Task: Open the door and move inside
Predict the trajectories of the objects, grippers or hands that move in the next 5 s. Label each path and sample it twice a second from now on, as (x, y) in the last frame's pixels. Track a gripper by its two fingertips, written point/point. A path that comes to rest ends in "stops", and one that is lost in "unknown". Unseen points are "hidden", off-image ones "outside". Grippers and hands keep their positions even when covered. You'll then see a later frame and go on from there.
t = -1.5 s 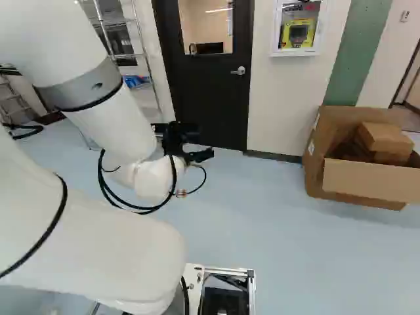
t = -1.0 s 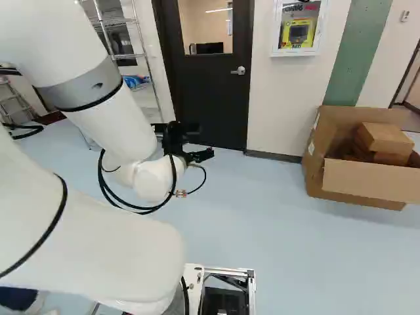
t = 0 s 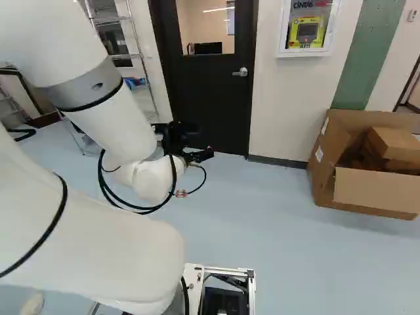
dark door with window and lever handle: (207, 75) (198, 77) (188, 80) (175, 83) (176, 85) (175, 89) (174, 92) (170, 96) (167, 99) (165, 102) (164, 103)

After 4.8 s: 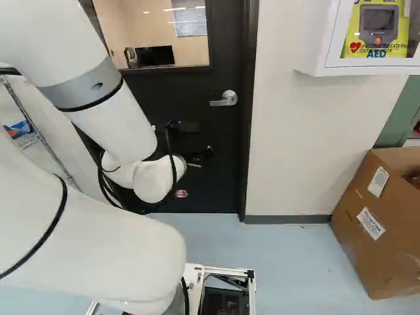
black robot gripper: (211, 150)/(214, 154) (212, 141)/(214, 146) (212, 133)/(214, 137) (212, 124)/(215, 129) (213, 114)/(215, 119) (213, 104)/(216, 108) (215, 93)/(217, 97) (215, 91)/(218, 95) (216, 89)/(219, 94) (216, 95)/(219, 99) (217, 100)/(219, 104)

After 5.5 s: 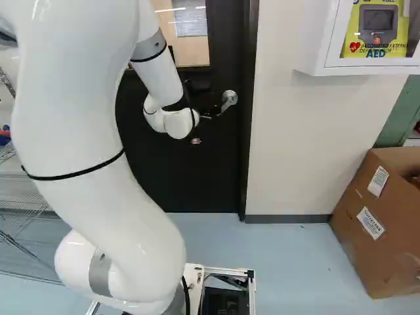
dark door with window and lever handle: (164, 103) (164, 103) (164, 102) (164, 101) (163, 99) (163, 98) (162, 97) (160, 96) stops
black robot gripper: (218, 106)/(220, 110) (219, 112)/(222, 116) (221, 115)/(224, 119) (222, 117)/(225, 121) (222, 115)/(225, 119) (222, 113)/(224, 117) (219, 112)/(222, 115) (215, 110)/(218, 114) (212, 109)/(215, 112) (212, 109)/(215, 112) (216, 111)/(218, 114)

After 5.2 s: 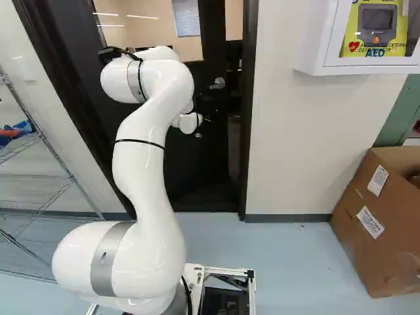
black robot gripper: (217, 112)/(220, 115) (220, 113)/(222, 117) (222, 115)/(224, 119) (222, 117)/(224, 120) (222, 119)/(224, 123) (221, 121)/(223, 125) (218, 125)/(221, 129) (215, 129)/(218, 133) (211, 134)/(214, 138) (209, 136)/(212, 141) (209, 137)/(212, 141)

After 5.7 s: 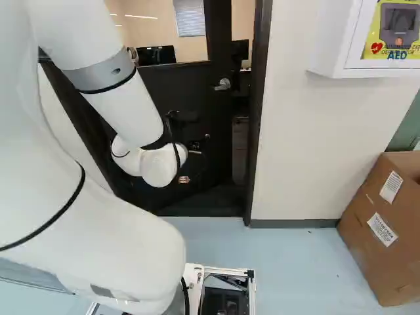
dark door with window and lever handle: (159, 98) (160, 101) (159, 104) (156, 107) (152, 111) (151, 115) (150, 117) (150, 117) (150, 117) (146, 116) (143, 115)
black robot gripper: (209, 138)/(212, 142) (209, 138)/(212, 142) (209, 138)/(212, 142) (209, 138)/(212, 142) (209, 138)/(212, 142) (209, 138)/(212, 142) (209, 138)/(212, 142) (210, 135)/(212, 140) (210, 132)/(213, 136) (206, 129)/(209, 133) (203, 125)/(205, 129)

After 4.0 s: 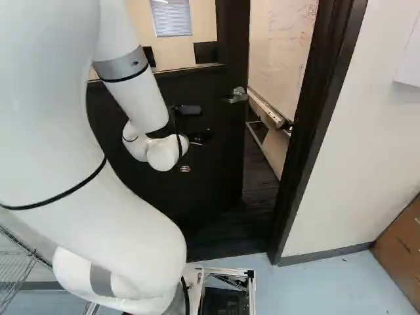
dark door with window and lever handle: (150, 117) (146, 116) (143, 115) (139, 114) (135, 113) (131, 113) (128, 112) (124, 111) (121, 110) (117, 110) (114, 109)
black robot gripper: (210, 132)/(213, 136) (206, 129)/(209, 133) (203, 125)/(205, 129) (199, 123)/(201, 127) (194, 121)/(196, 125) (189, 119)/(192, 123) (184, 118)/(187, 121) (180, 116)/(182, 120) (175, 115)/(177, 119) (170, 114)/(172, 117) (165, 114)/(167, 117)

